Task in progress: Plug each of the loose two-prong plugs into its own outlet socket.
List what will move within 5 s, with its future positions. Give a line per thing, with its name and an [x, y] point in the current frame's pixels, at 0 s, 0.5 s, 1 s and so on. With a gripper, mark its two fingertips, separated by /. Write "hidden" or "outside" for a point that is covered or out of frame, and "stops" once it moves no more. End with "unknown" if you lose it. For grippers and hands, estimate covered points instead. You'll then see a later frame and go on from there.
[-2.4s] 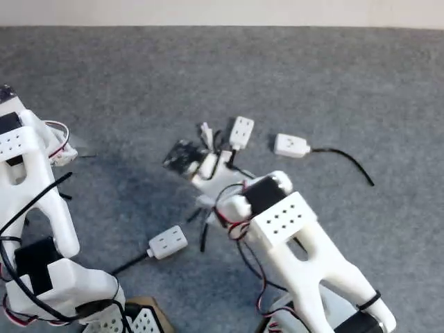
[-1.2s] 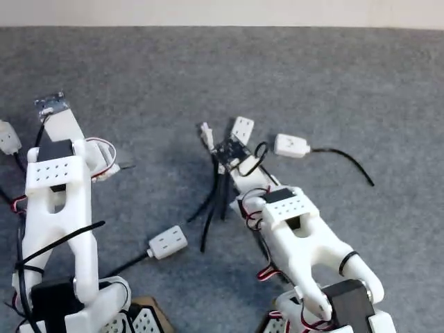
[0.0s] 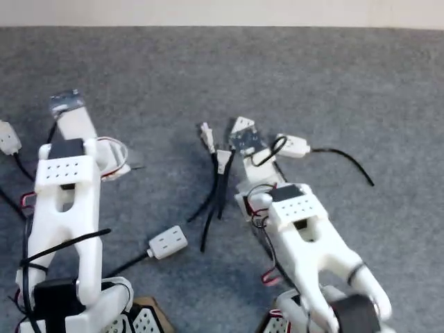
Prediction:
white outlet socket with black cord: [155, 250] [155, 250] [155, 250] [155, 250] [155, 250] [155, 250] [155, 250] [156, 250] [156, 249] [153, 240] [155, 234]
white two-prong plug with black cord: [255, 229] hidden hidden hidden hidden hidden hidden hidden hidden hidden [181, 200]
left gripper: [144, 166]/[94, 175] [159, 157]/[103, 166] [155, 186]/[103, 201] [147, 203]/[114, 212] outside outside outside outside outside outside [99, 145]/[50, 158]
right gripper: [244, 205]/[255, 200] [188, 200]/[199, 192] [174, 205]/[184, 196] [173, 204]/[183, 195] [170, 216]/[178, 206] [167, 228]/[174, 217] [171, 238]/[176, 226] [171, 240]/[176, 229] [170, 240]/[176, 229] [166, 229]/[173, 216] [181, 207]/[193, 189]

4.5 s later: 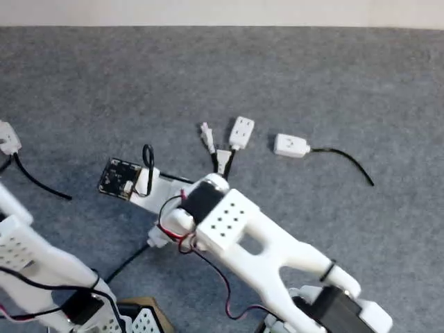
white outlet socket with black cord: [153, 240] [155, 234] [155, 234] [155, 234] [159, 235] [130, 212] [79, 172] hidden hidden [59, 157] [59, 157]
white two-prong plug with black cord: hidden [181, 200] [186, 199] [186, 199] [190, 185] [144, 151] [63, 112] [31, 96] stops
left gripper: outside [99, 145]/[50, 158] [155, 187]/[104, 191] [176, 239]/[134, 226] [179, 233]/[152, 219] [143, 201]/[124, 196] [87, 159]/[67, 163] [69, 137]/[43, 146] [104, 135]/[71, 143] [162, 139]/[126, 139] [195, 141]/[163, 138]
right gripper: [166, 229]/[173, 216] [181, 207]/[193, 189] [230, 183]/[249, 173] [285, 195]/[306, 190] [279, 208]/[298, 202] stops

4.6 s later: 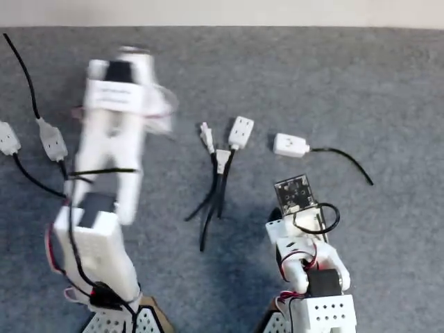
white outlet socket with black cord: [236, 146] [236, 146] [236, 146] [234, 145] [226, 135] [188, 180] [147, 228] [116, 242] [102, 241] [99, 262] [97, 263]
white two-prong plug with black cord: [216, 186] [216, 186] [216, 186] [215, 185] [207, 182] [166, 206] [121, 245] [96, 267] stops
left gripper: [173, 140]/[137, 139] [201, 141]/[170, 138] [228, 142]/[202, 137] [248, 140]/[226, 134] [240, 127]/[219, 122] [203, 180]/[189, 166] [158, 235]/[148, 216] [126, 250]/[116, 229] [123, 223]/[101, 206] [121, 233]/[94, 215] [108, 266]/[92, 242]

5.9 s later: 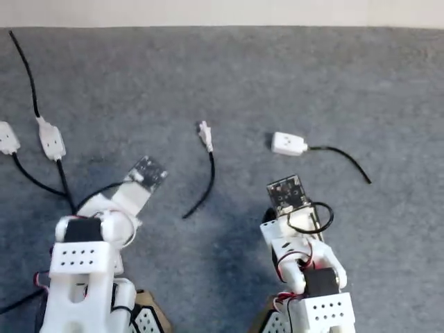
white outlet socket with black cord: [90, 268] [90, 268] [90, 268] [90, 268] hidden hidden [192, 237] [187, 241] [182, 245] stops
left gripper: [125, 239]/[101, 222] [128, 243]/[107, 224] [112, 274]/[95, 253] [107, 266]/[95, 248] [124, 245]/[111, 228] [177, 235]/[164, 217] [199, 238]/[182, 221] [166, 232]/[136, 223] [134, 226]/[91, 225] [114, 229]/[75, 230] [102, 239]/[79, 238]

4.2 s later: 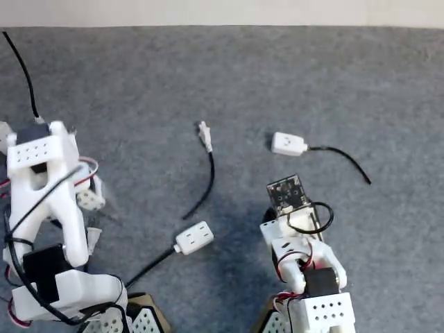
white two-prong plug with black cord: [96, 262] [96, 262] [102, 251] [131, 195] [161, 149] [165, 151] stops
left gripper: [121, 223]/[73, 225] [109, 233]/[77, 233] [106, 229]/[88, 227] [141, 171]/[128, 170] [171, 125]/[158, 123] [173, 117]/[142, 123] [114, 135]/[87, 142] [127, 168]/[95, 179] [139, 200]/[104, 216] stops
right gripper: [270, 209]/[289, 203] [270, 209]/[289, 203] [270, 209]/[289, 203] [270, 209]/[289, 203] [270, 209]/[289, 203] [266, 210]/[286, 203] [267, 193]/[287, 186] [231, 169]/[252, 161] [196, 144]/[216, 136] [198, 144]/[216, 136] [201, 143]/[216, 137]

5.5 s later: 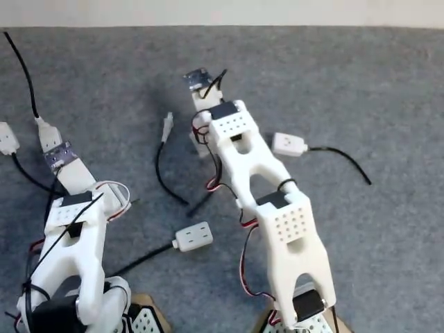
white two-prong plug with black cord: [214, 160] [219, 170] [223, 180] [228, 161] [225, 214] [226, 224] [227, 235] [226, 235] [224, 229] [222, 223] [219, 232]
left gripper: [139, 200]/[104, 216] [138, 200]/[104, 216] [137, 200]/[104, 216] [133, 178]/[94, 186] [136, 178]/[94, 182] [150, 184]/[102, 191] [165, 190]/[111, 201] [174, 194]/[118, 206] [181, 196]/[124, 209] [187, 198]/[130, 212] [176, 186]/[121, 207]
right gripper: [204, 142]/[216, 137] [210, 150]/[222, 146] [216, 158]/[228, 154] [212, 137]/[223, 132] [200, 198]/[207, 187] [203, 208]/[211, 199] [207, 219]/[215, 210] [206, 220]/[215, 211] [203, 213]/[213, 205] [202, 208]/[211, 200] [207, 212]/[219, 207]

